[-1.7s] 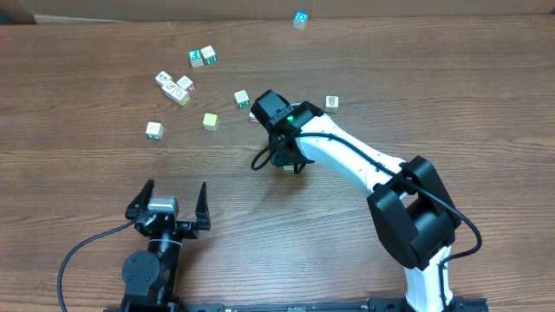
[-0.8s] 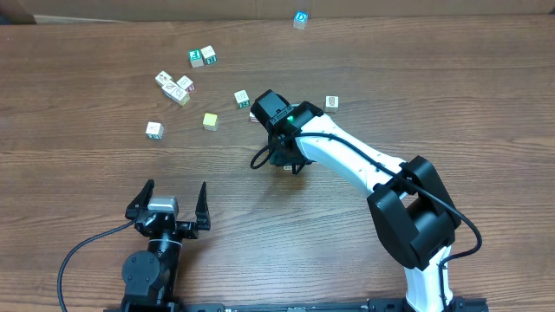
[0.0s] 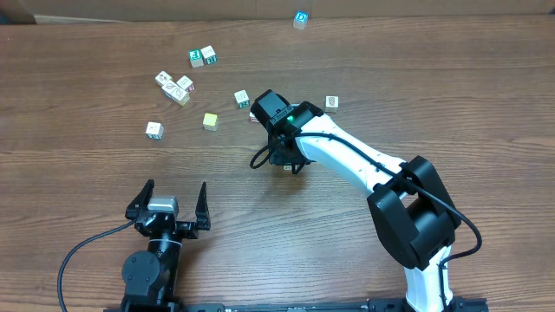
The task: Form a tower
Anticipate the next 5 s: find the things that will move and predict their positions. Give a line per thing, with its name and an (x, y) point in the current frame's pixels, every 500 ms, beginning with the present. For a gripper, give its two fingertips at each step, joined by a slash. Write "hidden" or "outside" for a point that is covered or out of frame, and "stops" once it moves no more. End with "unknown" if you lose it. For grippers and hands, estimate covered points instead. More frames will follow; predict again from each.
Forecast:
robot's right gripper: (287, 157)/(298, 156) (285, 156)/(299, 155) (270, 144)/(309, 143) (303, 111)/(341, 117) (303, 101)/(341, 111) stops

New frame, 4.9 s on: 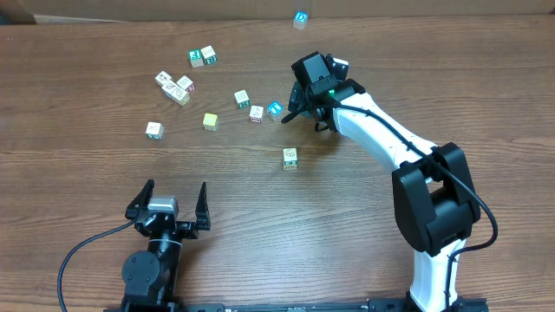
robot's right gripper: (302, 99)/(340, 108) (302, 98)/(340, 108) (302, 98)/(340, 108) (302, 98)/(340, 108) (292, 91)/(329, 94) (281, 42)/(316, 32) (273, 87)/(291, 76) (270, 105)/(287, 95) (270, 112)/(281, 105) (283, 112)/(294, 106) (282, 107)/(293, 101)

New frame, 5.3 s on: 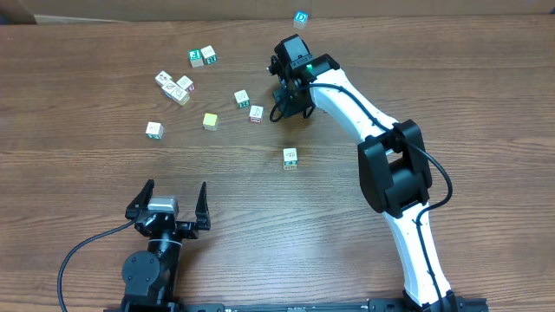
blue-topped letter block: hidden hidden (292, 126) (290, 144) hidden hidden hidden hidden hidden hidden hidden
robot's right gripper: (285, 106)/(293, 102) (296, 86)/(305, 84) (287, 119)/(296, 118) (287, 137)/(296, 136) (287, 143)/(296, 143) (287, 143)/(296, 143) (289, 144)/(298, 144) (289, 146)/(298, 146) stops

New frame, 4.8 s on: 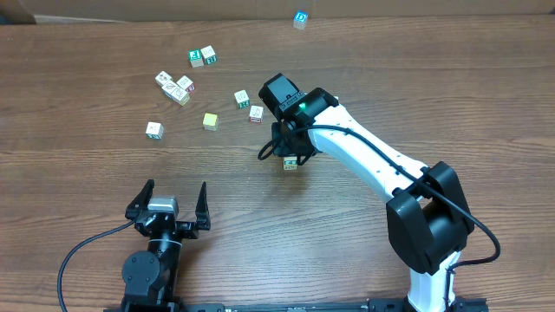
robot's right gripper: (286, 148)/(299, 148) (286, 150)/(297, 150) (279, 152)/(303, 151) (269, 151)/(310, 150) (276, 144)/(312, 145) (297, 109)/(335, 114) (320, 87)/(348, 89) (325, 94)/(349, 95) (331, 100)/(344, 101) (330, 100)/(343, 101) (335, 102)/(346, 102)

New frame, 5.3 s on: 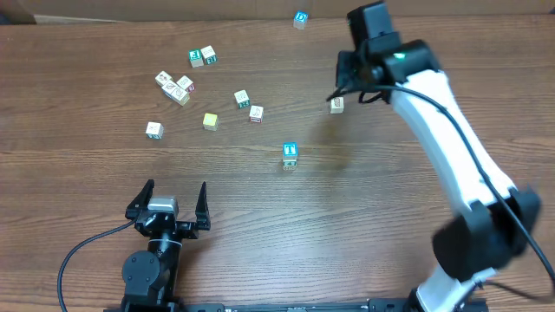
cream picture block: (336, 106) (336, 106) (336, 106) (336, 106) (336, 106) hidden (347, 113) hidden hidden hidden hidden
robot's right gripper: (347, 70)/(360, 71) (327, 66)/(372, 68) (319, 92)/(354, 92) (329, 96)/(353, 96) (336, 101)/(351, 101) (340, 105)/(349, 105) (345, 103)/(353, 103) (301, 122)/(310, 121) (289, 140)/(298, 139) stops

